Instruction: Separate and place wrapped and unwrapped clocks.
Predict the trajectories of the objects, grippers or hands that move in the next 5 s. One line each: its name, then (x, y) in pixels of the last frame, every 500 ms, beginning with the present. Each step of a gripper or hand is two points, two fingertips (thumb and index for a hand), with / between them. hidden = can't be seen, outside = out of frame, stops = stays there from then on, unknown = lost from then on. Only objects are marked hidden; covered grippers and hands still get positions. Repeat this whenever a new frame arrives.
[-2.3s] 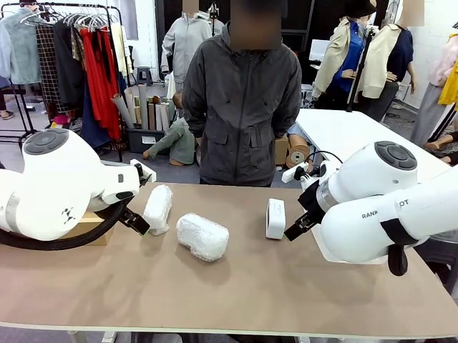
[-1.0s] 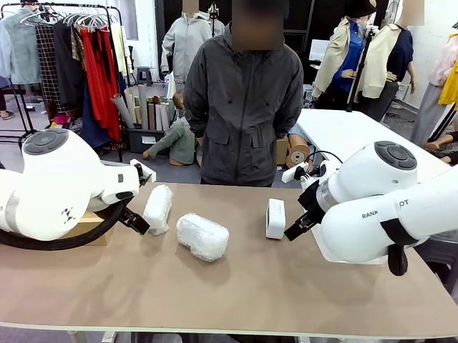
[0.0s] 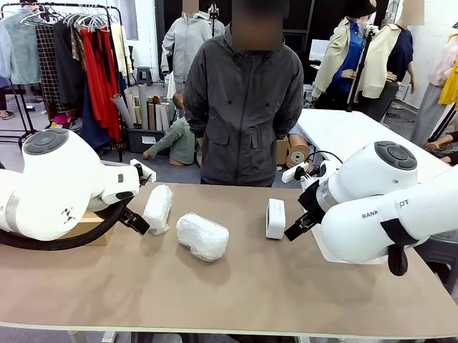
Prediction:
robot's left gripper: (144, 233)/(121, 218) (143, 235)/(121, 219) (139, 229)/(122, 211) (117, 209)/(111, 190) (118, 209)/(112, 190) (118, 209)/(112, 190) (119, 209)/(115, 189) (115, 176)/(121, 159) (113, 171)/(124, 156) (114, 169)/(125, 154) (116, 166)/(126, 151)
robot's right gripper: (309, 221)/(287, 236) (310, 222)/(289, 238) (319, 226)/(300, 248) (329, 244)/(306, 270) (331, 249)/(306, 275) (331, 249)/(307, 274) (309, 228)/(285, 247) (299, 196)/(281, 207) (311, 163)/(302, 173) (306, 146)/(301, 157) (303, 154)/(305, 168)

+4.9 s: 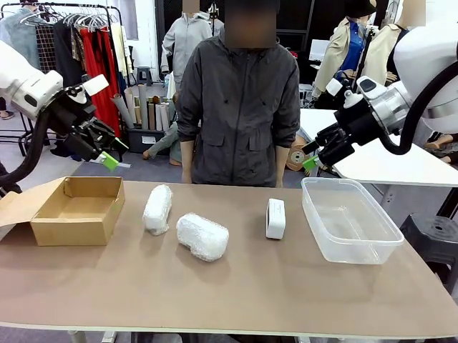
hand on the left: (191, 187)/(188, 193) (190, 187)/(186, 193) (191, 184)/(182, 190) (183, 173)/(172, 179) (177, 164)/(164, 172) (179, 168)/(165, 177) (179, 167)/(166, 176) (179, 164)/(166, 173) (180, 164)/(167, 173) stops
robot's left gripper: (115, 166)/(126, 151) (118, 165)/(128, 149) (118, 165)/(129, 150) (118, 165)/(129, 150) (118, 165)/(129, 150) (118, 165)/(129, 150) (118, 165)/(129, 150) (145, 165)/(145, 153) (174, 170)/(155, 162) (178, 177)/(158, 169) (177, 178)/(155, 172)

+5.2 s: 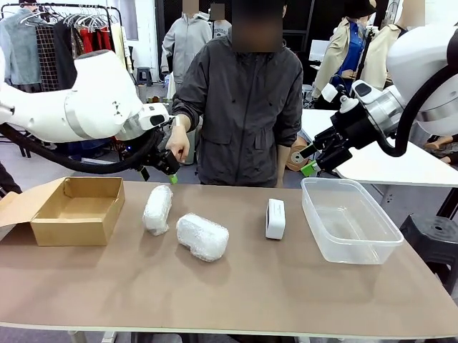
narrow bubble-wrapped clock: (157, 209) (157, 209) (157, 209) (157, 209) (157, 210) (156, 210) (154, 206) (150, 185) (148, 154) (147, 132) (147, 110)
hand on the left: (182, 161)/(170, 170) (181, 161)/(169, 169) (181, 161)/(168, 169) (182, 162)/(169, 170) (182, 163)/(170, 171) (182, 163)/(170, 171) (186, 162)/(177, 168) (194, 164)/(190, 169) (196, 173)/(192, 177) outside outside
robot's left gripper: (173, 182)/(148, 178) (173, 191)/(145, 189) (172, 197)/(144, 195) (168, 199)/(142, 196) (169, 204)/(144, 201) (166, 209)/(147, 207) (163, 208)/(149, 206) (158, 185)/(144, 183) (158, 141)/(142, 137) (156, 100)/(140, 95) (157, 101)/(142, 96)

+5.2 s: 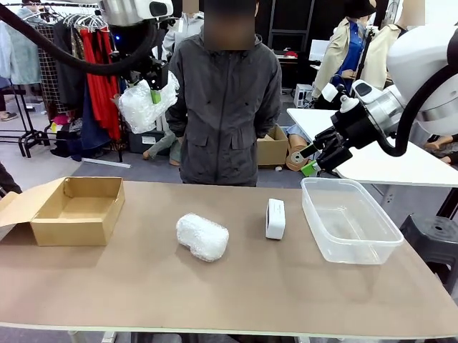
narrow bubble-wrapped clock: (147, 101) (147, 101) (146, 102) (145, 105) (107, 129) (71, 154) (56, 157) (59, 162) (61, 177) (64, 192) (66, 202)
robot's left gripper: (157, 101)/(142, 96) (157, 101)/(142, 96) (157, 101)/(142, 96) (155, 104)/(139, 99) (116, 130)/(98, 126) (78, 152)/(59, 147) (68, 154)/(49, 150) (68, 159)/(49, 155) (80, 186)/(63, 183) (76, 194)/(59, 191) (73, 202)/(57, 200)

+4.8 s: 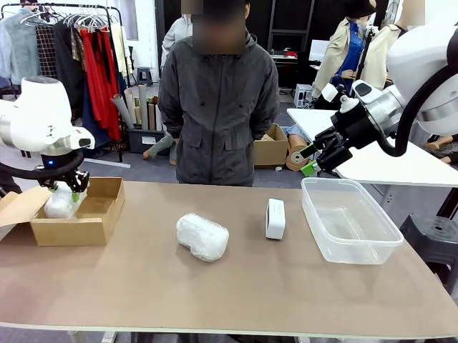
robot's left gripper: (74, 200)/(57, 197) (73, 205)/(56, 202) (73, 207)/(55, 204) (77, 198)/(48, 192) (78, 184)/(47, 178) (79, 185)/(48, 179) (85, 185)/(56, 179) (102, 165)/(82, 158) (121, 144)/(116, 133) (120, 130)/(125, 118) (111, 130)/(120, 116)

